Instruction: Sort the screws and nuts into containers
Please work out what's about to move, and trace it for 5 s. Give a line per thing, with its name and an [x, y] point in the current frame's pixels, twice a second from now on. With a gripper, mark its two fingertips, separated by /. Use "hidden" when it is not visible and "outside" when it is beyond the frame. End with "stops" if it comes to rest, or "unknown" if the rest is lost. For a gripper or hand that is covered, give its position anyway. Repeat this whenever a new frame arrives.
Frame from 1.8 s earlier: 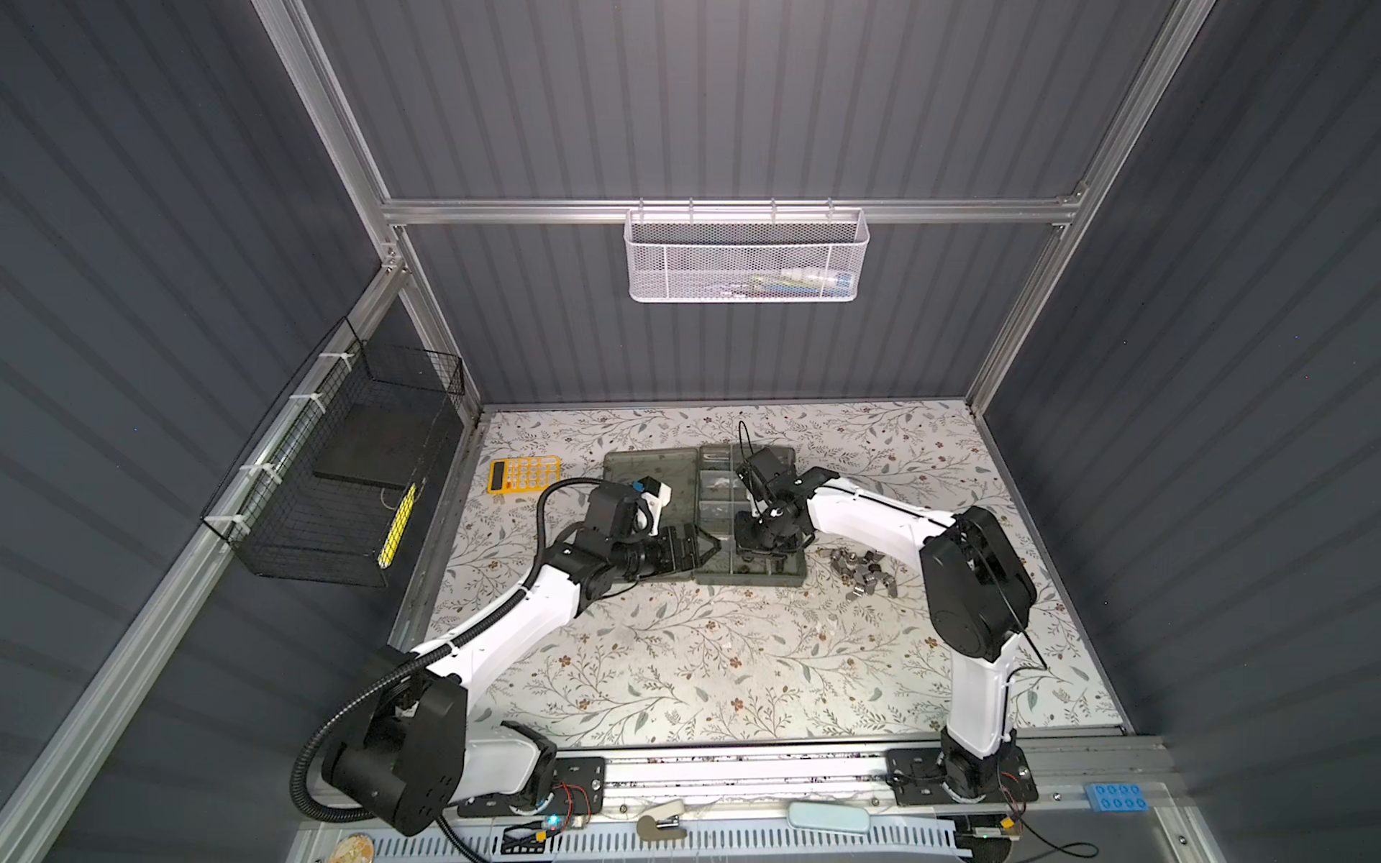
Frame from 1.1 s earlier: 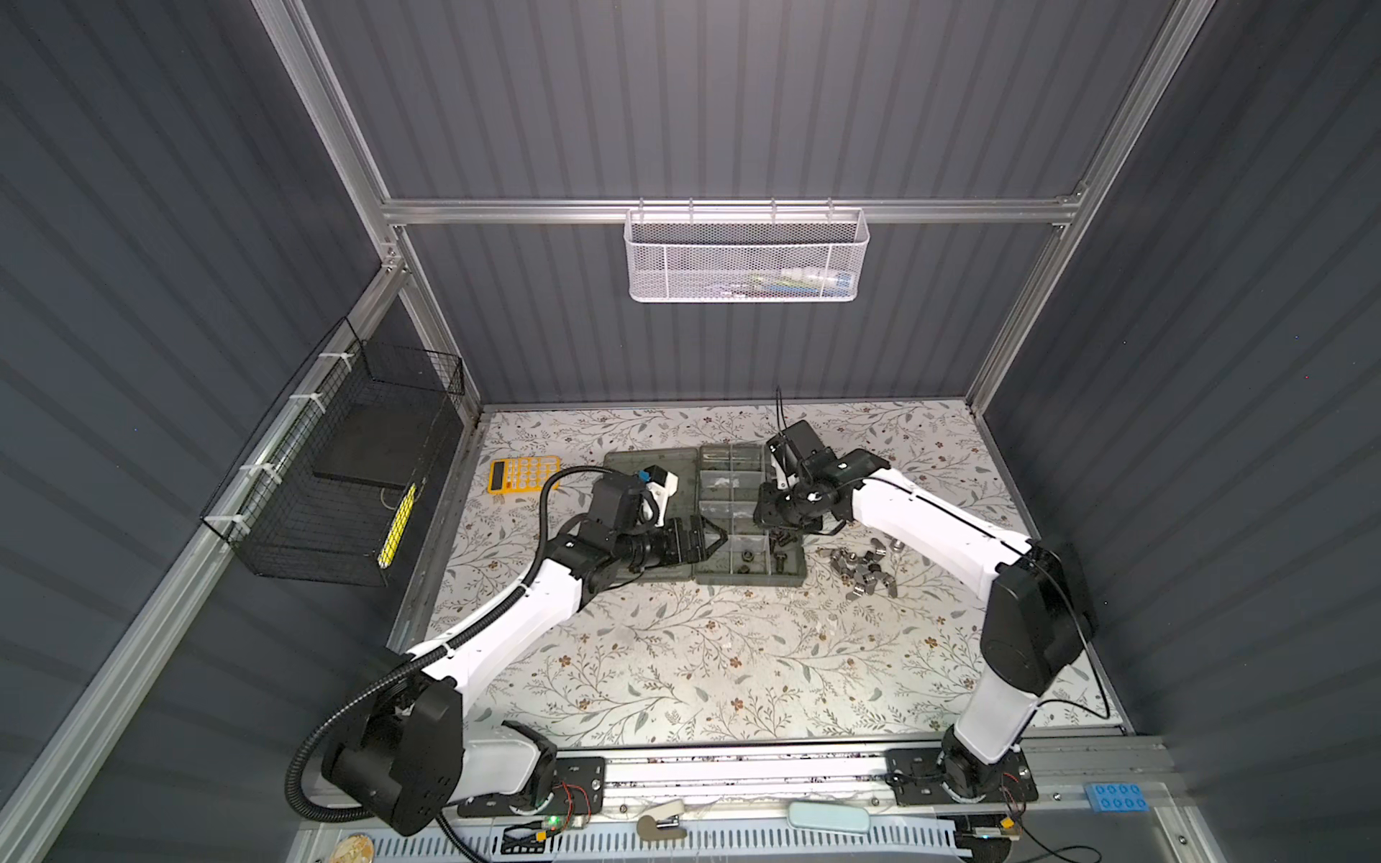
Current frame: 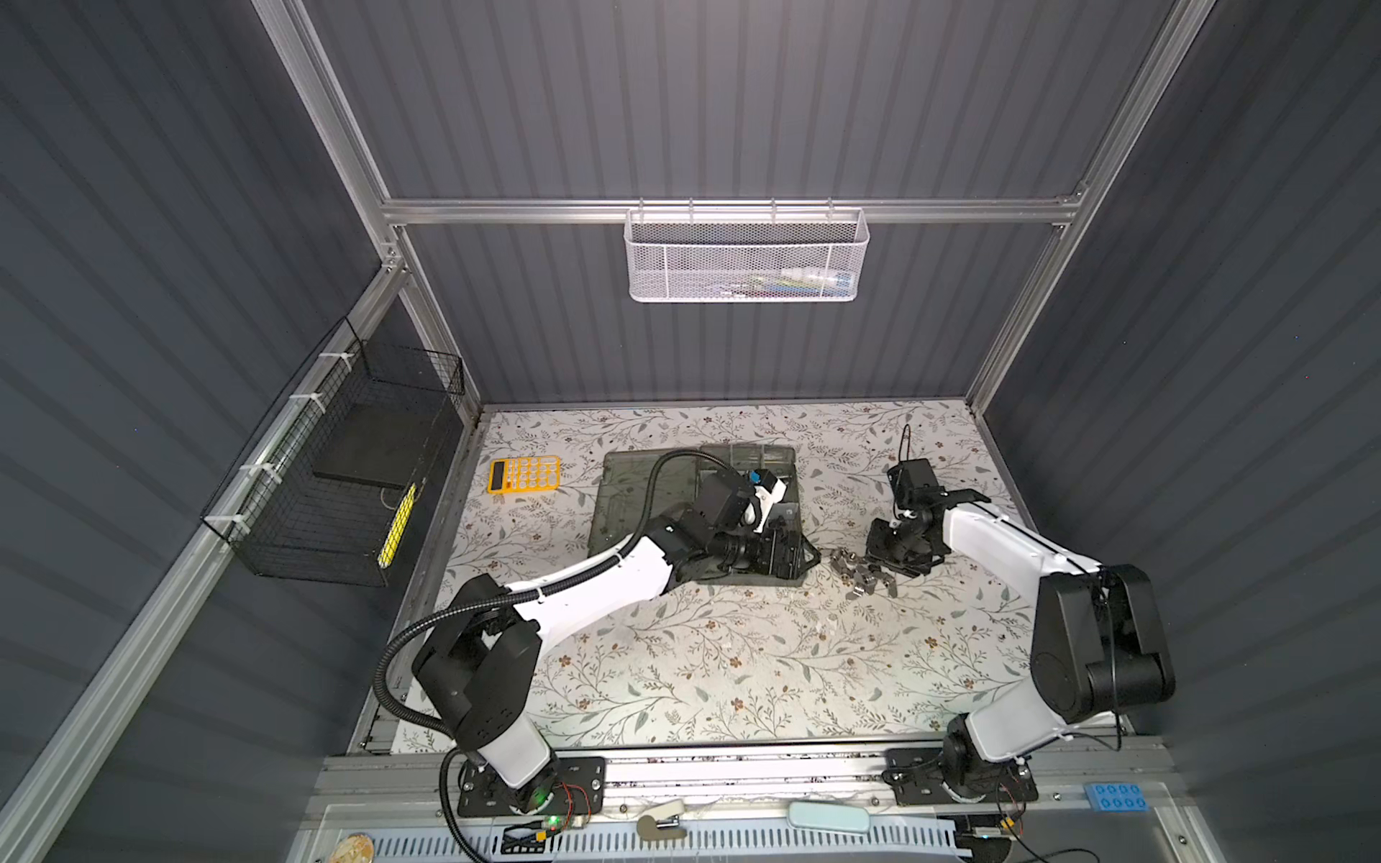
black nut: [874, 567] [874, 567] [874, 567] [872, 564] [872, 563] [872, 559] [867, 546] [812, 532] [772, 527] [754, 534] [736, 542]
robot's left gripper: [773, 550]/[818, 558] [777, 555]/[822, 563] [778, 555]/[823, 562] [779, 555]/[824, 562] [779, 555]/[824, 562] [778, 554]/[823, 562] [774, 546]/[820, 554] [734, 537]/[778, 540] [701, 551]/[744, 549] [686, 555]/[728, 549] [688, 554]/[729, 547]
robot's right gripper: [867, 559]/[888, 566] [867, 567]/[883, 573] [875, 570]/[890, 576] [875, 567]/[889, 572] [877, 569]/[889, 573] [880, 561]/[891, 565] [869, 543]/[880, 547] [825, 521]/[836, 524] [761, 523]/[773, 525] [737, 543]/[751, 544] [733, 545]/[749, 546]

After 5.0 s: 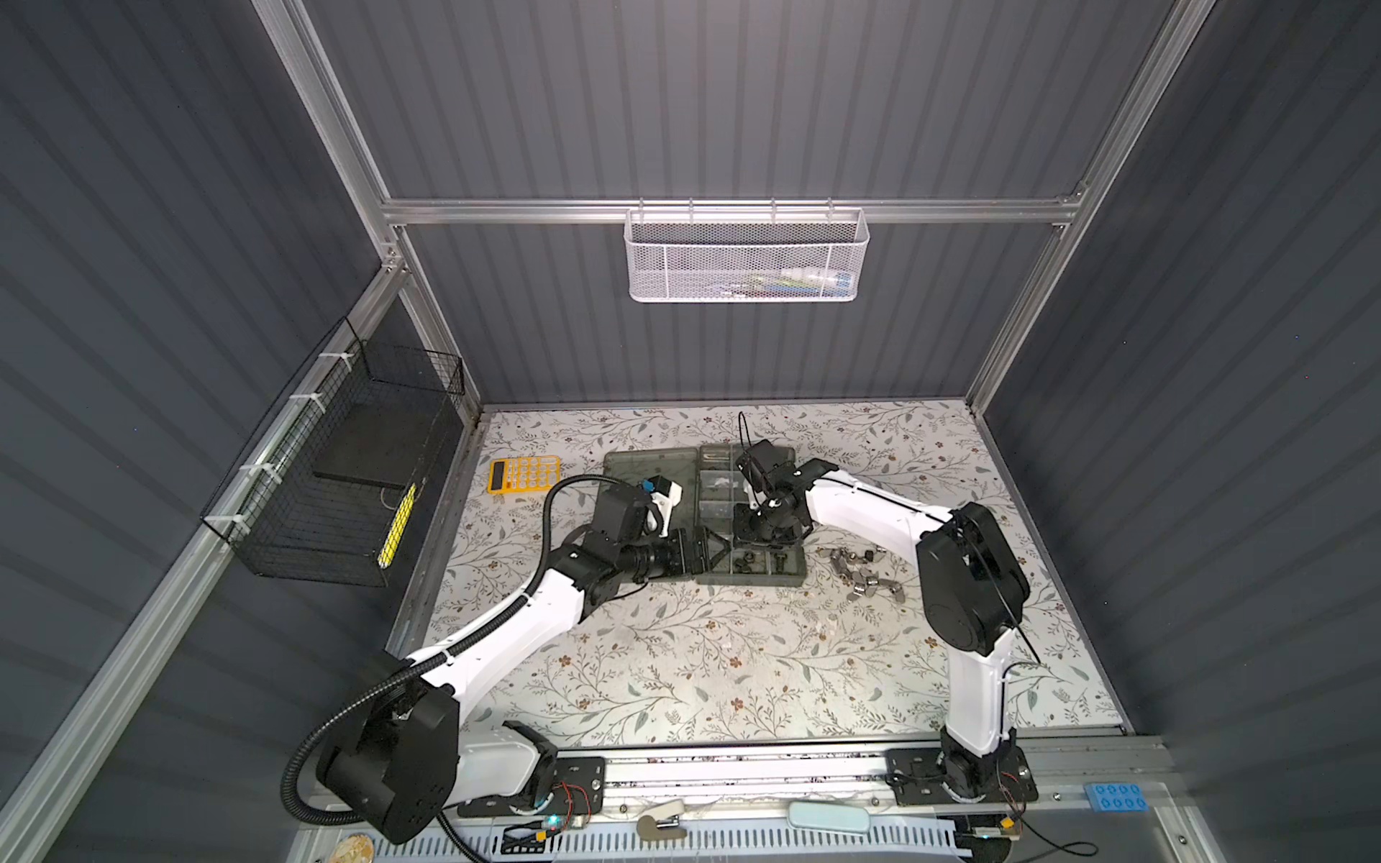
black nut: [870, 554] [870, 554] [870, 554] [870, 554] [870, 554] [870, 554] [863, 550] [865, 545] [863, 531] [828, 521] [777, 527]
robot's left gripper: [688, 554]/[729, 547] [690, 552]/[731, 545] [706, 541]/[747, 535] [751, 546]/[795, 547] [772, 553]/[815, 557] [776, 548]/[820, 552] [778, 548]/[821, 552] [778, 548]/[821, 552] [772, 547]/[817, 552] [745, 538]/[789, 540] [710, 546]/[753, 543]
robot's right gripper: [733, 545]/[749, 546] [736, 535]/[759, 537] [775, 517]/[811, 524] [829, 524]/[878, 540] [848, 539]/[880, 552] [856, 549]/[871, 556] [860, 552]/[868, 556] [865, 552]/[870, 555] [865, 529]/[869, 531] [834, 518]/[839, 520] [774, 531]/[779, 532]

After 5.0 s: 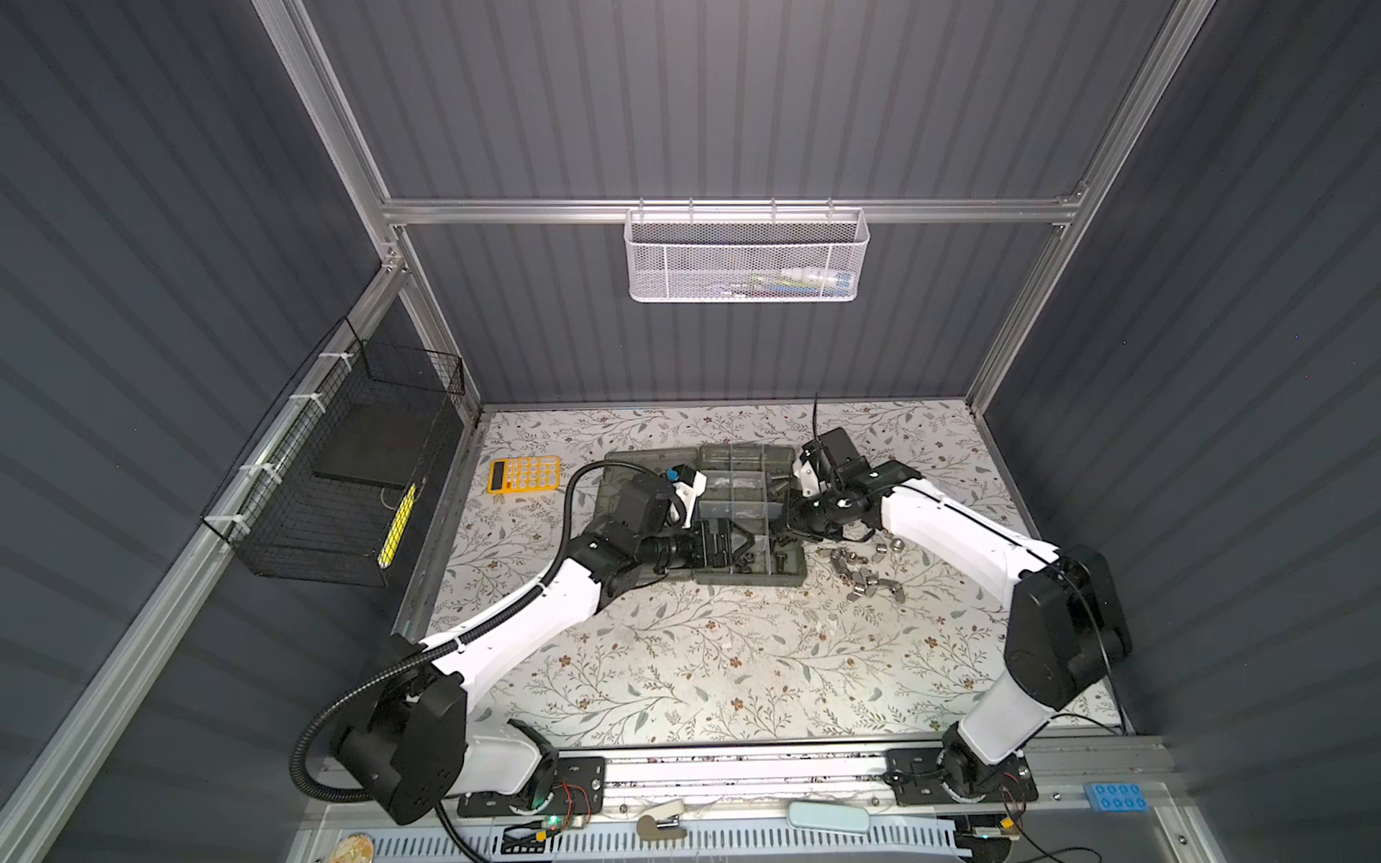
black nut: [779, 526] [747, 542] [748, 553] [749, 559] hidden hidden [749, 559] stops
silver nut: hidden hidden hidden hidden hidden hidden [889, 533] [886, 530] [882, 525] [875, 517] [846, 506]
robot's left gripper: [711, 545]/[754, 542] [703, 550]/[745, 546] [701, 550]/[743, 545] [700, 550]/[742, 546] [726, 547]/[769, 547] [760, 546]/[804, 550] [779, 535]/[823, 539] [788, 531]/[829, 534] [792, 524]/[832, 527] [783, 526]/[823, 528] [755, 520]/[795, 518]
robot's right gripper: [778, 529]/[783, 530] [748, 550]/[753, 551] [740, 554]/[754, 557] [738, 537]/[763, 541] [773, 512]/[820, 523] [845, 529]/[892, 549] [871, 530]/[901, 541] [882, 529]/[898, 536] [887, 532]/[893, 535] [886, 520]/[891, 523] [848, 504]/[853, 507]

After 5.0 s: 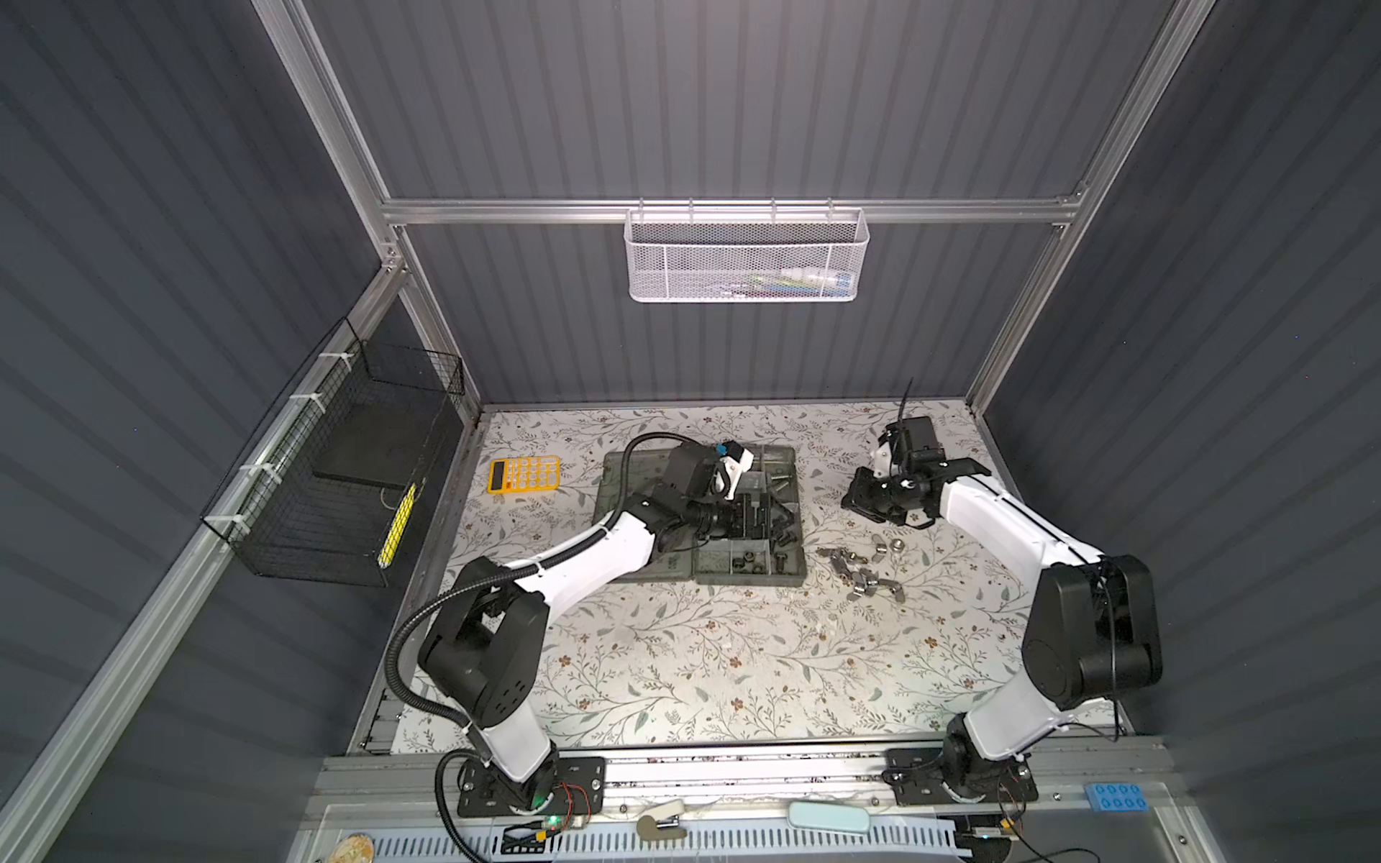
silver nut: [842, 505] [775, 498] [747, 509] [744, 520] [744, 524] [744, 526] hidden hidden hidden hidden hidden
robot's left gripper: [752, 521]/[792, 518] [722, 524]/[761, 519] [704, 532]/[741, 521] [702, 531]/[737, 519] [702, 532]/[738, 520] [704, 533]/[740, 521] [743, 530]/[782, 525] [767, 530]/[806, 527] [783, 527]/[823, 524] stops
robot's right gripper: [843, 503]/[849, 506] [781, 500]/[786, 502] [746, 508]/[751, 510] [741, 522]/[749, 525] [739, 522]/[752, 527] [748, 494]/[773, 504] [805, 501]/[846, 522] [870, 524]/[914, 551] [883, 538]/[915, 554] [888, 545]/[909, 556] [893, 546]/[904, 551]

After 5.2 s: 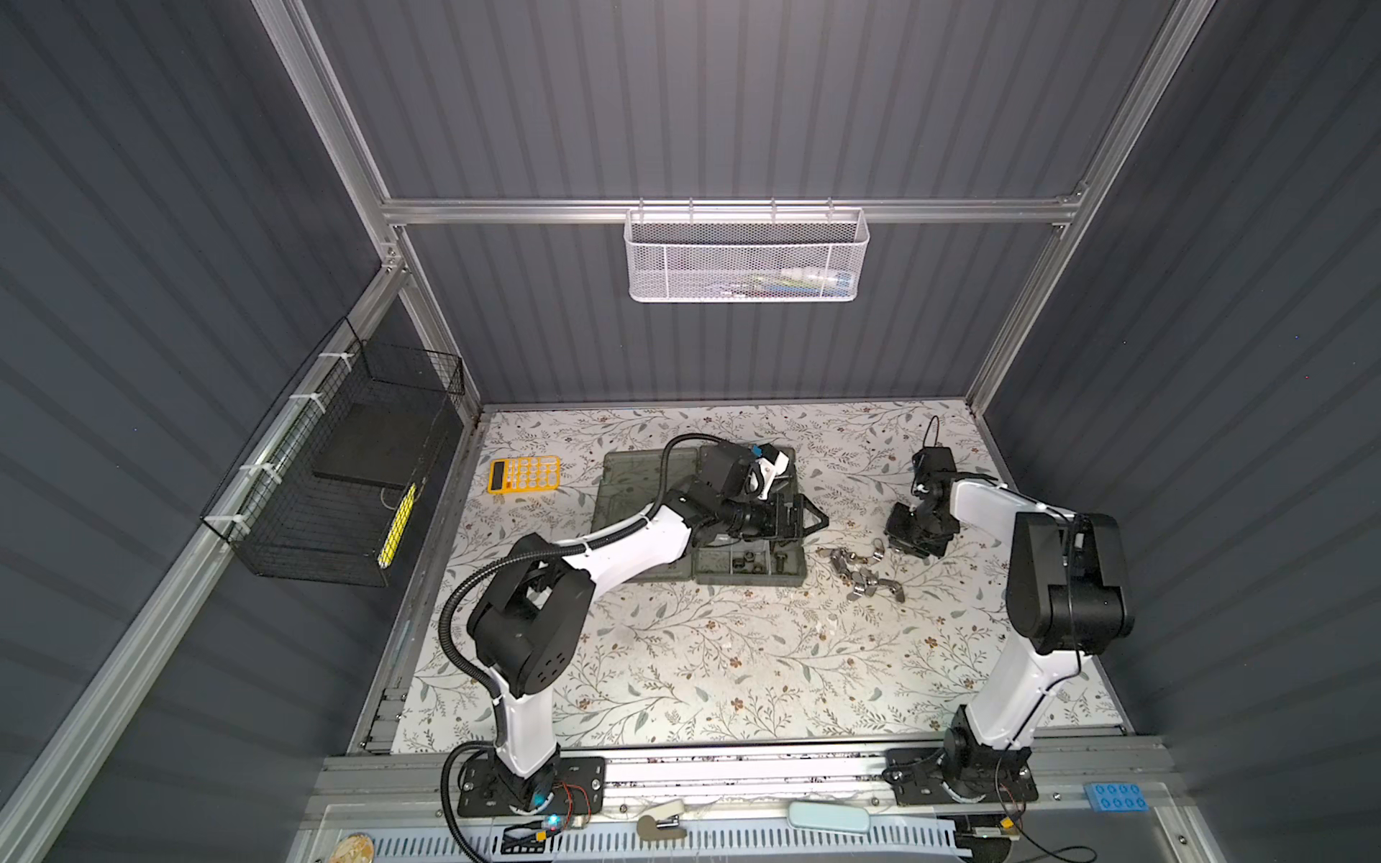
silver nut: [889, 537] [868, 521] [815, 505] [762, 501] [744, 512] [741, 520] [738, 524] hidden hidden hidden hidden
robot's left gripper: [790, 527]/[828, 523] [786, 526]/[825, 523] [749, 519]/[787, 513] [719, 521]/[756, 512] [702, 522]/[737, 511] [703, 522]/[738, 511] [708, 522]/[744, 511] [745, 538]/[783, 533] [771, 550]/[811, 549] [786, 554]/[826, 554] [791, 549]/[831, 549]
robot's right gripper: [893, 545]/[903, 550] [880, 522]/[890, 527] [815, 503]/[824, 508] [762, 500]/[770, 504] [739, 516]/[748, 520] [736, 518]/[750, 524] [740, 496]/[764, 505] [775, 493]/[812, 509] [830, 520]/[874, 543] [861, 547]/[899, 566] [868, 551]/[892, 560]

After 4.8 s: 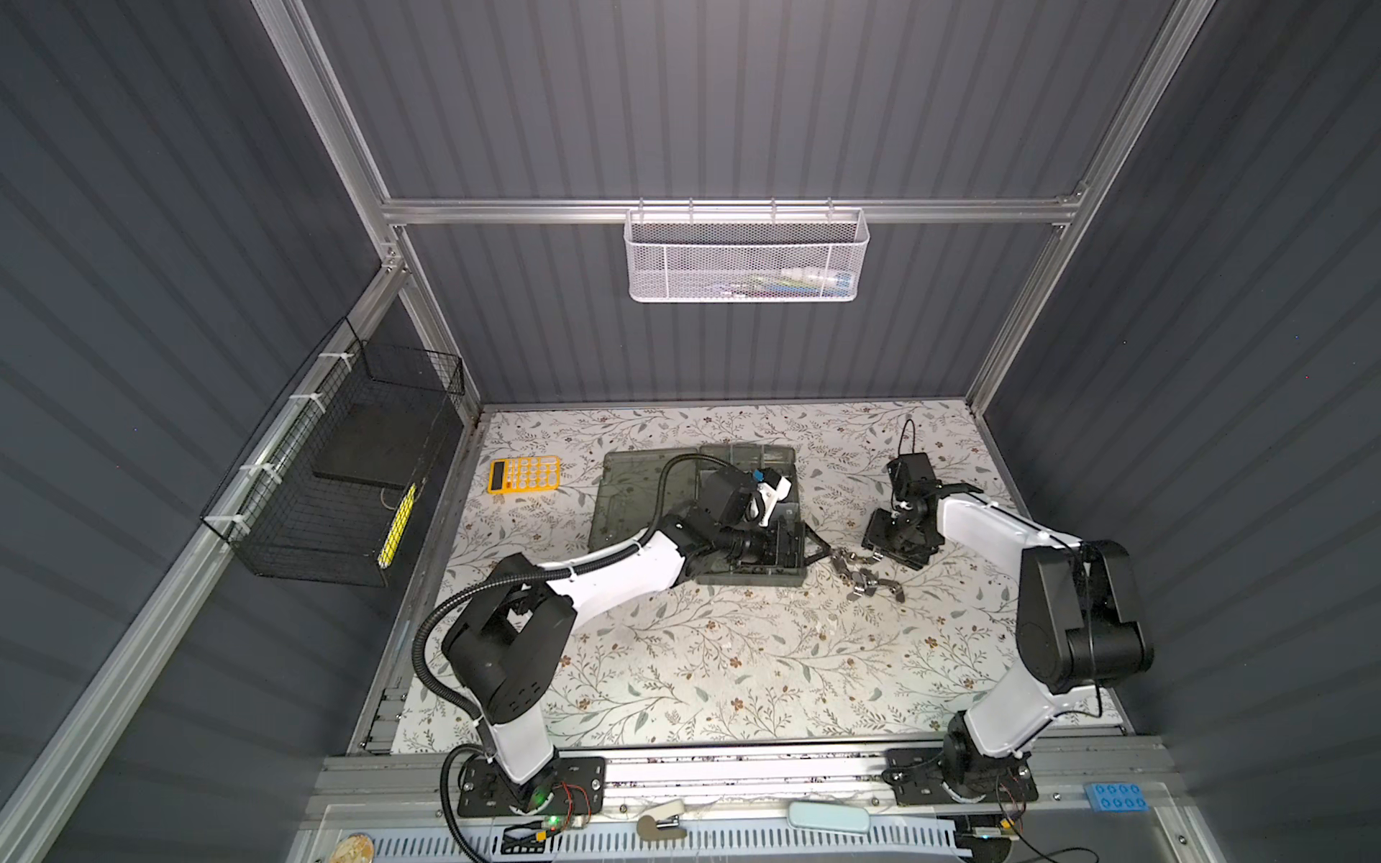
silver wing nut: hidden hidden [869, 546] [867, 537] [846, 513] [795, 483] [759, 470] [749, 475] stops
robot's left gripper: [789, 552]/[830, 552] [791, 550]/[831, 550] [791, 549]/[831, 550] [790, 548]/[831, 549] [761, 523]/[801, 519] [726, 511]/[763, 501] [709, 513]/[743, 498] [708, 511]/[741, 496] [708, 513]/[740, 497] [706, 518]/[740, 502] [713, 505]/[747, 491]
robot's right gripper: [867, 546]/[896, 559] [871, 556]/[885, 561] [874, 554]/[882, 557] [873, 543]/[881, 546] [850, 509]/[856, 513] [797, 485]/[802, 490] [757, 469]/[760, 474] [748, 479]/[753, 485] [746, 477]/[754, 488] [750, 463]/[763, 480] [783, 460]/[813, 484]

